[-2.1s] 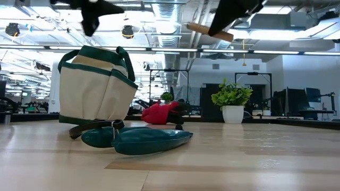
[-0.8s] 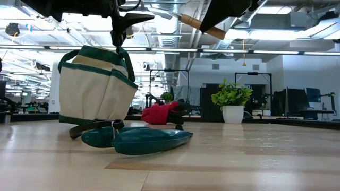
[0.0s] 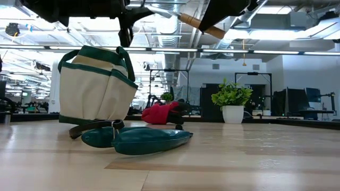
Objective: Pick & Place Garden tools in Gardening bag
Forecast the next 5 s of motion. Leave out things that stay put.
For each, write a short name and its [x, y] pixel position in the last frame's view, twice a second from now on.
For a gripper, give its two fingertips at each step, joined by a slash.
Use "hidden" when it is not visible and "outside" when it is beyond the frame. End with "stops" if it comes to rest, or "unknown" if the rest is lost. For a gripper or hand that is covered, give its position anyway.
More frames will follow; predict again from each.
wooden-handled trowel: [183, 20] [182, 18] [182, 18] [181, 15] [176, 4] [141, 7] [96, 26] [76, 19] [67, 32] [71, 49] [74, 63]
robot's left gripper: [160, 7]/outside [159, 4]/outside [159, 2]/[159, 1] outside outside outside [89, 5]/[89, 5] outside [67, 9]/[67, 9] [75, 23]/[75, 23] [77, 51]/[77, 51]
robot's right gripper: [201, 28]/[203, 27] [200, 27]/[202, 26] [200, 27]/[202, 26] [199, 27]/[203, 26] [208, 15]/[211, 14] [238, 8]/[239, 9] [244, 51]/[246, 51] [238, 66]/[240, 65] [234, 65]/[236, 65] stops

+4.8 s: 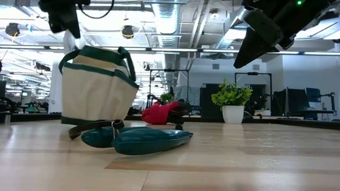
wooden-handled trowel: [74, 60] [73, 68] [74, 70] [74, 69] [73, 69] [73, 69] [73, 69] [73, 69] [73, 71] hidden hidden
robot's left gripper: [79, 36]/[79, 36] [78, 53]/[78, 53] [82, 47]/[82, 44] outside outside outside outside outside outside outside outside
robot's right gripper: [234, 65]/[236, 65] [232, 64]/[233, 64] [232, 64]/[233, 64] [232, 64]/[233, 64] [228, 63]/[229, 63] [216, 53]/[216, 54] [204, 46]/[203, 47] [181, 60]/[181, 61] [173, 99]/[178, 97] [172, 102]/[177, 99] [176, 108]/[180, 105]

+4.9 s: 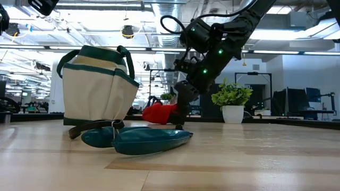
red and black gardening gloves: [166, 114] [164, 114] [164, 114] [164, 81] [164, 48] [164, 15] [164, 14] [164, 12] [145, 11] [124, 15] [115, 38]
robot's left gripper: outside outside outside outside [104, 9]/[104, 3] [132, 24]/outside [153, 25]/outside [154, 15]/[154, 9] outside [110, 17]/[110, 15] [100, 37]/[100, 35]
robot's right gripper: [177, 106]/[182, 103] [176, 109]/[180, 107] [177, 108]/[178, 108] [181, 56]/[181, 56] [184, 18]/[184, 18] [184, 11]/[184, 11] [182, 7]/[182, 7] [182, 7]/[182, 7] outside outside/[203, 5] [196, 27]/[198, 29]

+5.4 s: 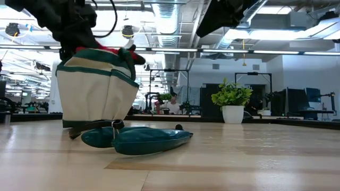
red and black gardening gloves: [109, 56] [107, 59] [104, 60] stops
green-handled pruning shears: [138, 139] [138, 139] [138, 139] [138, 139] [138, 139] [138, 139] [138, 139] [138, 139] [138, 139] [139, 137] [139, 129]
robot's left gripper: [100, 56]/[100, 54] [100, 62]/[101, 52] [106, 43]/[106, 36] [96, 19]/[96, 19] outside outside outside outside outside outside outside
robot's right gripper: [197, 33]/[199, 34] [197, 32]/[199, 34] [184, 16]/[185, 20] [161, 52]/[163, 54] [172, 49]/[172, 56] [178, 51]/[172, 59] [159, 102]/[153, 105] [178, 114]/[169, 116] [183, 117]/[182, 117] [178, 118]/[178, 118] [179, 123]/[179, 123]

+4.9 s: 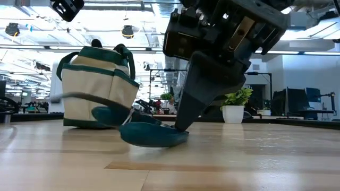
green-handled pruning shears: [141, 127] [131, 138] [140, 133] [147, 131] [159, 128] [160, 128] [160, 127] [160, 127] [154, 114] [147, 100] [132, 67]
robot's right gripper: [178, 125]/[178, 125] [158, 151]/[158, 151] [123, 139]/[123, 139] [130, 140]/[130, 140] [154, 134]/[154, 134] [150, 118]/[150, 118] [136, 107]/[137, 107] [134, 105]/[137, 107] [136, 131]/[137, 131] [129, 114]/[130, 114] [108, 67]/[110, 67]

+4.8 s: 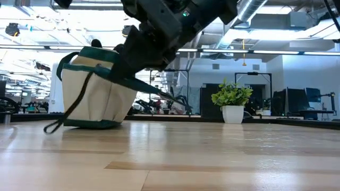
green-handled pruning shears: [135, 85] [129, 49] hidden hidden hidden hidden hidden hidden hidden hidden hidden
robot's right gripper: [111, 77]/[113, 78] [107, 22]/[108, 24] outside outside outside outside outside outside outside outside outside

